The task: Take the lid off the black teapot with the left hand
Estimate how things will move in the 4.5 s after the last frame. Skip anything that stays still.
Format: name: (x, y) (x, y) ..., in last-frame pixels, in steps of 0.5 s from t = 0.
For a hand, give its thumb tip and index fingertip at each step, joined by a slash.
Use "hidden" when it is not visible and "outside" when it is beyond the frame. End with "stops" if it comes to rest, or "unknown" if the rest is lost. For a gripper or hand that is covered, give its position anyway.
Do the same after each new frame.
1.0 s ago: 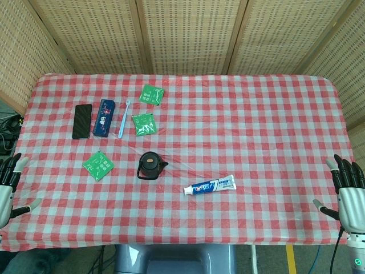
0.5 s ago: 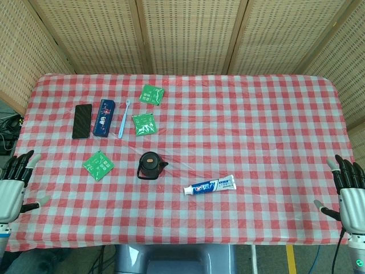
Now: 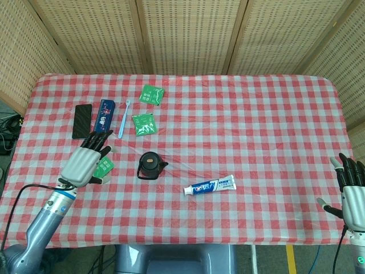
black teapot lid: (150, 161) (150, 161) (150, 161) (150, 161) (150, 161) (150, 161) (148, 160) (136, 154) (129, 162) (131, 166)
left robot hand: (109, 179)/(115, 150) (147, 168)/(151, 154) (148, 164)/(151, 153) (148, 164)/(150, 155) (149, 165)/(151, 157) (148, 164)/(150, 158) (146, 163)/(148, 157) (135, 156)/(136, 150) (127, 164)/(128, 158) (127, 171)/(127, 141)
right robot hand: (318, 199)/(331, 158) (320, 198)/(334, 157) (321, 197)/(335, 156) (322, 197)/(337, 156) (322, 197)/(338, 156) (323, 196)/(339, 155) (322, 197)/(338, 156) (321, 198)/(335, 157) stops

